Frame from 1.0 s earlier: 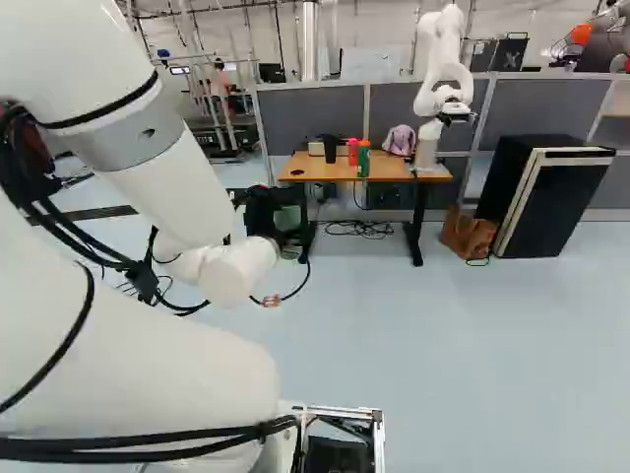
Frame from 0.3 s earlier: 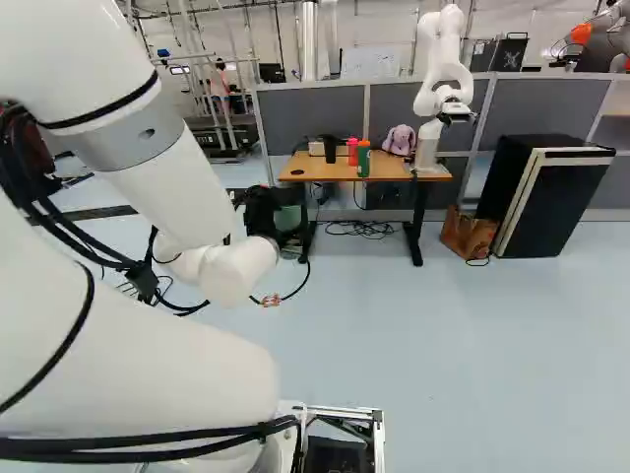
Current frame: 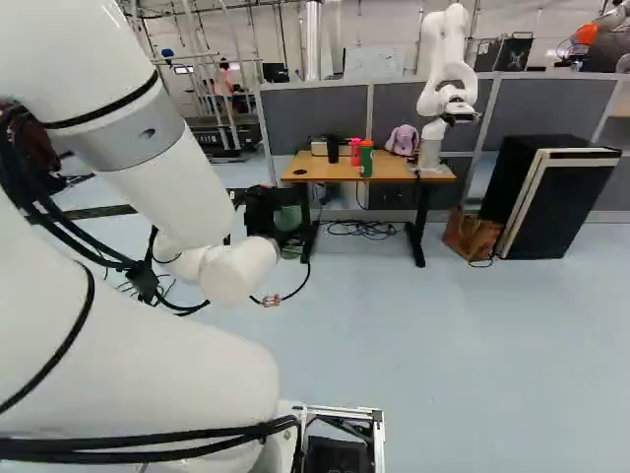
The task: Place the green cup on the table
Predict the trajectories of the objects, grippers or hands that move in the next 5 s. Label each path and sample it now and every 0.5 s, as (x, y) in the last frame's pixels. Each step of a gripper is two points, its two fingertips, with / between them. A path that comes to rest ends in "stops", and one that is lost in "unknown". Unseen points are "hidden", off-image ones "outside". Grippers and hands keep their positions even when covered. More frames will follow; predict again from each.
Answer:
green cup: (288, 232) (288, 232) (288, 232) (288, 232) (291, 228) (298, 218) (306, 205) (313, 196) (319, 189) (324, 188) (329, 190)
black robot gripper: (277, 223)/(308, 231) (277, 223)/(308, 231) (277, 223)/(308, 231) (277, 223)/(308, 231) (280, 219)/(311, 227) (287, 211)/(317, 218) (296, 198)/(323, 204) (303, 189)/(329, 194) (309, 183)/(334, 188) (315, 183)/(338, 188) (320, 185)/(343, 190)

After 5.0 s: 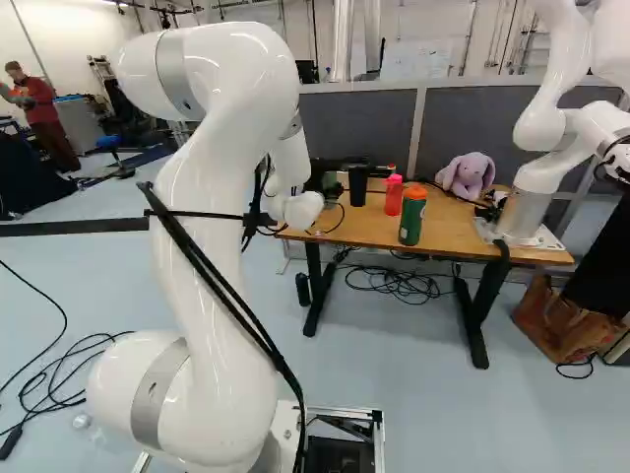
black robot gripper: (320, 185)/(343, 190) (323, 189)/(345, 193) (323, 189)/(347, 195) (319, 188)/(350, 196) (314, 187)/(352, 195) (311, 185)/(350, 193) (305, 187)/(346, 196) (301, 191)/(342, 200) (297, 195)/(339, 205) (292, 199)/(335, 209) (285, 206)/(330, 216)

